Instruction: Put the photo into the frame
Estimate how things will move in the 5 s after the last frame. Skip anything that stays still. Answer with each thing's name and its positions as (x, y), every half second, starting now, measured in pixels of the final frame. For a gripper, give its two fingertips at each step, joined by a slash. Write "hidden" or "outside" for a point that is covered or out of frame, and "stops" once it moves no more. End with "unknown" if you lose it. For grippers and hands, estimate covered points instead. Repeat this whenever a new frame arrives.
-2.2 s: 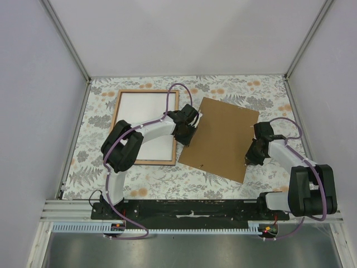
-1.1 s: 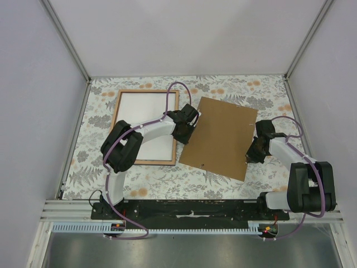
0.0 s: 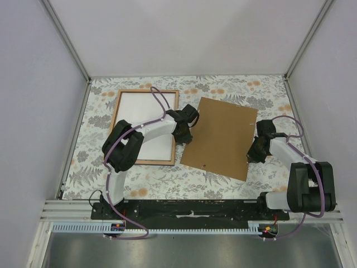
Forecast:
brown backing board: (221, 135) (221, 135) (221, 135) (221, 135) (221, 135) (221, 135) (221, 135) (220, 135) (218, 135) (212, 135) (207, 135)
robot's left gripper: (183, 144)/(187, 143) (184, 144)/(188, 142) (184, 141)/(187, 139) (183, 143)/(185, 141) (185, 142)/(186, 142) (185, 142)/(185, 142) (185, 141)/(185, 141) (183, 141)/(183, 141) (181, 138)/(181, 138) (173, 138)/(173, 138) (166, 138)/(170, 135)
robot's right gripper: (249, 161)/(249, 161) (249, 161)/(249, 161) (249, 161)/(249, 161) (249, 161)/(249, 161) (249, 160)/(249, 160) (249, 159)/(249, 159) (249, 159)/(249, 159) (246, 160)/(246, 160) (241, 162)/(241, 162) (232, 164)/(232, 164) (227, 164)/(227, 164)

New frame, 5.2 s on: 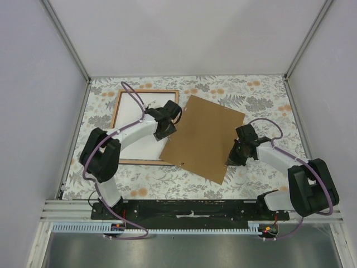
brown backing board: (205, 135) (204, 134) (202, 132) (202, 132) (202, 130) (204, 128) (203, 125) (202, 120) (197, 114) (198, 96) (201, 82)
robot's left gripper: (161, 137)/(169, 132) (161, 135)/(170, 133) (161, 140)/(170, 138) (164, 146)/(173, 145) (165, 144)/(170, 143) (168, 139)/(171, 139) (170, 137)/(173, 137) (185, 142)/(186, 141) (180, 138)/(180, 138) (178, 119)/(178, 119) (178, 117)/(178, 117)
robot's right gripper: (227, 163)/(227, 163) (226, 161)/(226, 161) (225, 159)/(225, 159) (225, 158)/(225, 158) (225, 158)/(225, 158) (225, 158)/(225, 158) (225, 157)/(225, 157) (220, 153)/(220, 153) (217, 140)/(230, 146) (224, 110)/(233, 117) (224, 95)/(227, 99)

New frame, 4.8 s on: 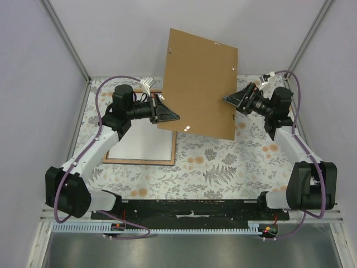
brown backing board: (200, 84) (202, 80) (205, 81) (208, 89) (209, 91) (207, 90) (208, 89) (208, 91) (208, 100) (208, 102) (207, 104)
robot's left gripper: (179, 117)/(179, 117) (176, 118)/(176, 118) (173, 122)/(175, 121) (147, 117)/(155, 116) (146, 100)/(154, 98) (155, 107)/(163, 105) (156, 116)/(163, 115) (128, 114)/(139, 110) (105, 122)/(111, 116) (101, 122)/(105, 117) (102, 122)/(105, 118)
robot's right gripper: (223, 98)/(229, 104) (226, 97)/(226, 98) (229, 102)/(229, 102) (231, 107)/(231, 107) (232, 108)/(232, 108) (227, 108)/(227, 108) (227, 105)/(227, 105) (226, 105)/(226, 105) (225, 115)/(225, 115) stops

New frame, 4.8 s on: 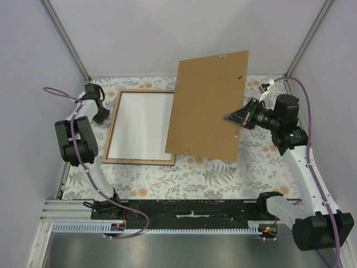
brown backing board: (208, 104) (207, 103) (205, 107) (201, 114) (194, 121) (186, 121) (182, 121) (178, 122) (176, 123) (177, 125) (178, 127)
wooden picture frame: (144, 125) (144, 125) (157, 125) (174, 126) (181, 126) (181, 127) (180, 127) stops
robot's left gripper: (102, 123)/(105, 119) (105, 125)/(108, 121) (116, 127)/(119, 124) (139, 127)/(142, 125) (140, 132)/(144, 129) stops
robot's right gripper: (225, 117)/(225, 117) (225, 117)/(225, 117) (222, 116)/(222, 116) (219, 122)/(219, 122) (211, 126)/(211, 126) (204, 124)/(204, 124) (200, 125)/(200, 125) (196, 126)/(196, 126) (195, 126)/(195, 126) (195, 127)/(199, 130) (203, 125)/(213, 128)

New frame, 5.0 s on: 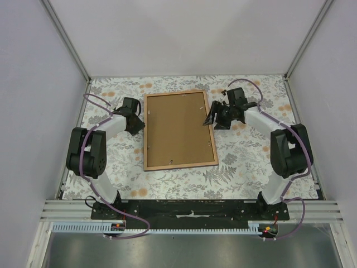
brown backing board: (178, 127) (178, 127) (178, 127) (178, 131) (177, 134) (176, 136) stops
wooden picture frame: (178, 128) (178, 128) (178, 128) (178, 131) (177, 135) (176, 136) stops
robot's left gripper: (138, 132)/(142, 129) (140, 131)/(143, 128) (141, 134)/(144, 131) (141, 139)/(145, 136) (140, 147)/(144, 144) (138, 151)/(143, 148) stops
robot's right gripper: (204, 124)/(214, 128) (208, 129)/(219, 131) (207, 133)/(214, 134) (209, 139)/(214, 140) (210, 152)/(215, 153) (208, 149)/(218, 150) (206, 148)/(216, 149) (207, 150)/(215, 150) (210, 150)/(213, 150) (210, 151)/(213, 151) (211, 155)/(212, 155)

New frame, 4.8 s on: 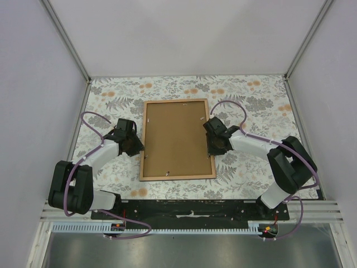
robot's left gripper: (139, 152)/(144, 149) (139, 152)/(144, 149) (138, 143)/(143, 141) (137, 142)/(142, 140) (138, 146)/(142, 144) (138, 149)/(143, 146) stops
robot's right gripper: (209, 154)/(214, 154) (210, 155)/(213, 155) (201, 137)/(217, 137) (202, 118)/(217, 120) (202, 116)/(216, 118) (202, 118)/(215, 121) (202, 119)/(214, 122) (203, 118)/(215, 121) (204, 117)/(216, 120) (202, 118)/(214, 120) (204, 118)/(211, 119)

